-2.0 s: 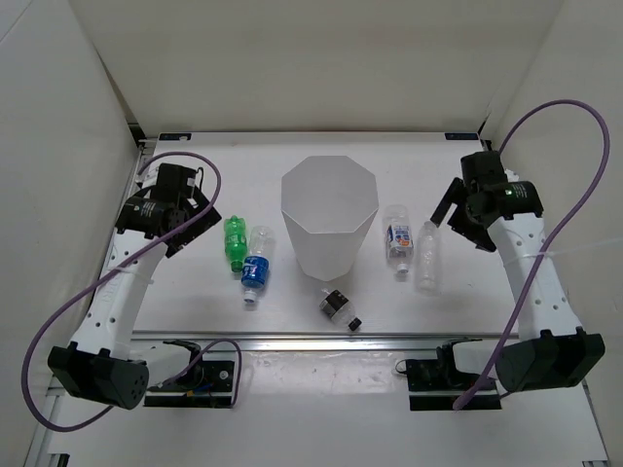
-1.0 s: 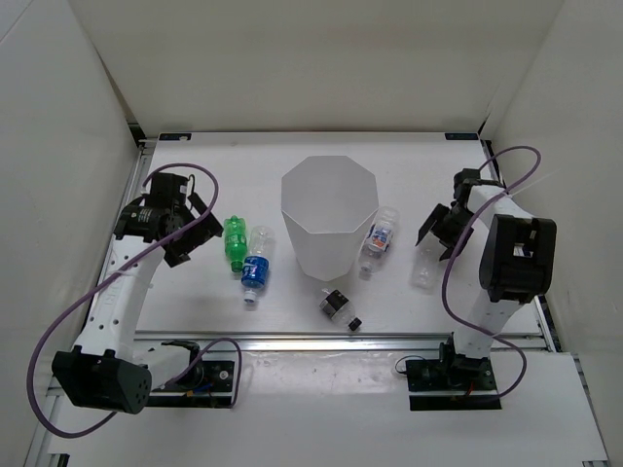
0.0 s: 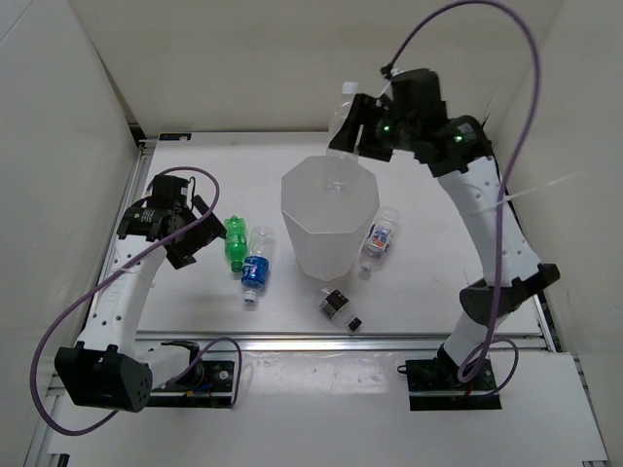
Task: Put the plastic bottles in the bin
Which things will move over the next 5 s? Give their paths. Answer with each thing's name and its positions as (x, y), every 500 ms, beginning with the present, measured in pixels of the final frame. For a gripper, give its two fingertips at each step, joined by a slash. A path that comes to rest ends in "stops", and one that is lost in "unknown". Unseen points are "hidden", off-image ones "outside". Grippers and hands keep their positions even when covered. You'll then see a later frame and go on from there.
clear unlabelled bottle: (341, 137) (325, 242) (313, 232) (313, 225) (313, 225) (310, 226) (314, 241) (314, 225) (314, 220) (306, 209) (306, 208)
clear bottle with white, blue and orange label: (378, 241) (378, 241) (378, 241) (380, 242) (412, 162) (346, 206) (337, 232) (341, 223) (337, 220) (326, 211) (326, 211)
small bottle with black label: (339, 307) (339, 307) (339, 307) (339, 307) (339, 307) (339, 307) (339, 307) (339, 307) (339, 307) (335, 303) (348, 206)
translucent white octagonal bin: (329, 216) (329, 216) (329, 216) (329, 216) (329, 216) (329, 216) (329, 216) (329, 216) (329, 216) (314, 205) (313, 204)
robot's left gripper: (195, 258)/(223, 236) (195, 264)/(224, 242) (197, 266)/(225, 245) (199, 270)/(227, 249) (196, 266)/(225, 246) (207, 256)/(237, 238) (206, 261)/(235, 242) (204, 265)/(235, 248) (200, 271)/(231, 254) (196, 279)/(228, 264) (209, 273)/(238, 257)
robot's right gripper: (332, 143)/(355, 149) (419, 152)/(447, 175) (380, 220)/(404, 241) (368, 234)/(387, 248) (406, 149)/(423, 164) (339, 158)/(372, 172) (385, 275)/(417, 279) (358, 306)/(385, 294) (339, 317)/(363, 302) (328, 312)/(342, 304) (339, 234)/(357, 222)

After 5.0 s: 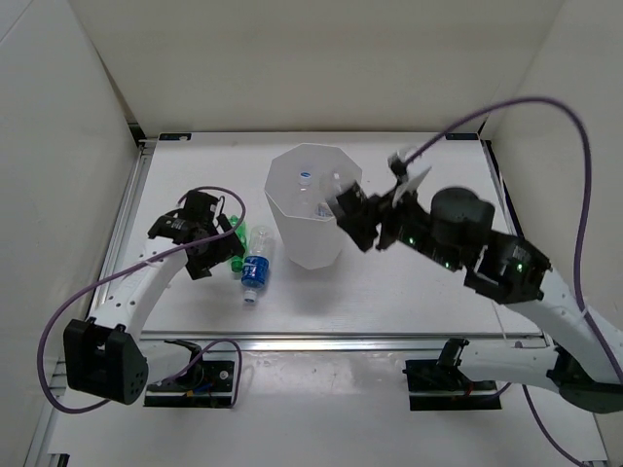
small bottle with black label: (349, 201) (302, 155) hidden hidden hidden hidden hidden hidden hidden hidden hidden
green bottle: (236, 242) (236, 242) (236, 241) (233, 226) (267, 188) (316, 192) (314, 212) (304, 216) (299, 218) stops
clear bottle with blue label: (257, 264) (257, 264) (259, 264) (263, 265) (263, 265) (263, 265) (262, 266) (259, 268) (252, 245) (239, 172) (258, 138)
robot's left gripper: (210, 272)/(240, 255) (220, 248)/(249, 233) (221, 254)/(249, 241) (226, 247)/(243, 239) (219, 151)/(238, 139) (292, 174)/(328, 172) (212, 245)/(240, 230) (235, 260)/(259, 247) (256, 265)/(273, 255) (230, 214)/(245, 203) (270, 122)/(291, 113)
robot's right gripper: (337, 220)/(356, 208) (312, 171)/(347, 159) (347, 172)/(383, 159) (351, 186)/(388, 173) (353, 205)/(389, 195) (357, 207)/(393, 199) (368, 218)/(403, 212) (364, 224)/(398, 216) (364, 228)/(398, 219) (367, 236)/(401, 227) (367, 234)/(401, 226)

